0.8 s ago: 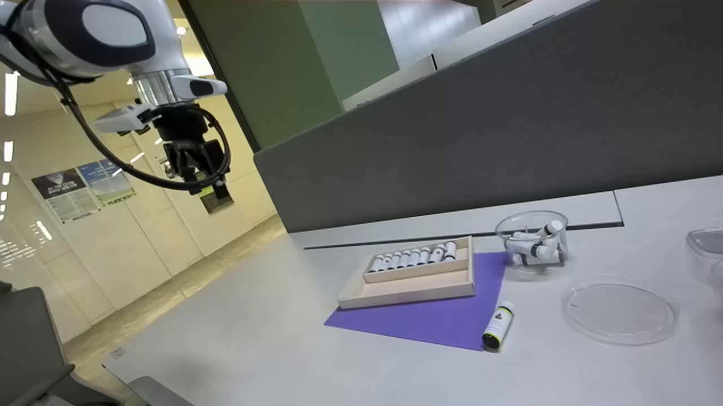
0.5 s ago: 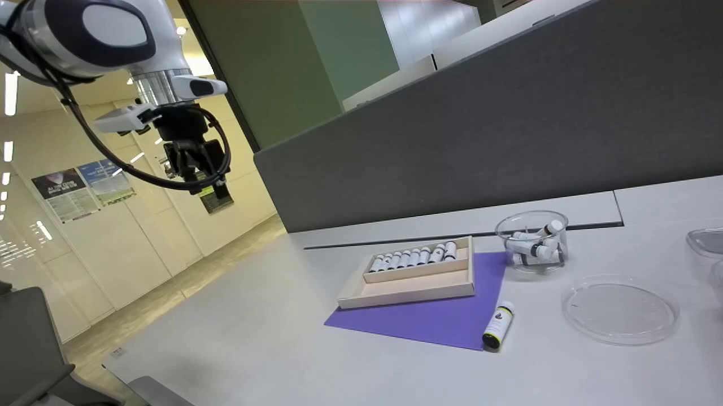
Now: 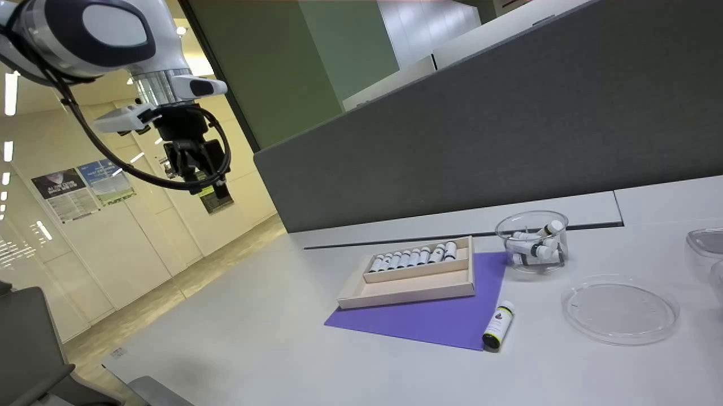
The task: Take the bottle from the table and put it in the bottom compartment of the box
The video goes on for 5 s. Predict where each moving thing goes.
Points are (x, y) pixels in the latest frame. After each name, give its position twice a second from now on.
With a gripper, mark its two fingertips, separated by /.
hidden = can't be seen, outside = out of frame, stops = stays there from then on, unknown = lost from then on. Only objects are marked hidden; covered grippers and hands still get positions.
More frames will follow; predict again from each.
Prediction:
small white bottle with yellow band and dark cap: (498, 325) (498, 325) (498, 325) (498, 325) (498, 325) (498, 325) (498, 325) (498, 325) (498, 325) (516, 316) (536, 306)
gripper: (223, 195)/(198, 192) (223, 195)/(198, 192) (235, 190)/(209, 187) (331, 189)/(302, 190) (460, 216)/(416, 221) (452, 215)/(410, 220) (488, 256)/(441, 255) (525, 305)/(474, 291) (526, 324)/(478, 309) (519, 321)/(499, 314) (558, 305)/(545, 300)

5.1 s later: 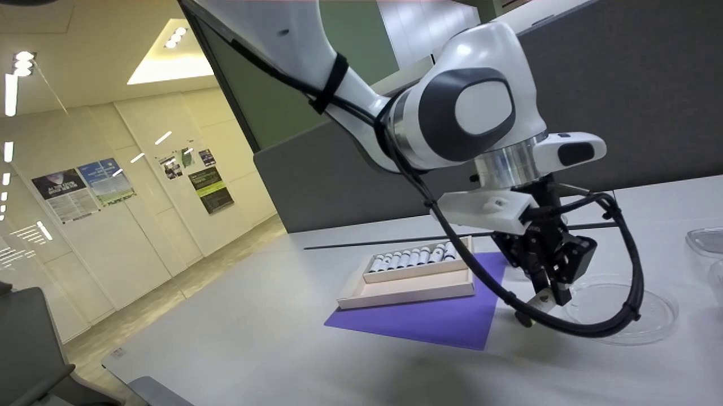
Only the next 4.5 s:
small white bottle with yellow band and dark cap: (539, 304) (493, 249) (436, 244) (411, 265) (402, 271) (398, 275) (395, 279) (390, 283) (387, 287) (386, 289)
gripper: (562, 298)/(549, 294) (516, 240)/(505, 238) (446, 235)/(437, 235) (418, 258)/(410, 258) (409, 263)/(401, 263) (403, 271)/(395, 271) (404, 277)/(386, 276) (396, 280)/(388, 279) (392, 286)/(384, 286) (404, 278)/(378, 276)

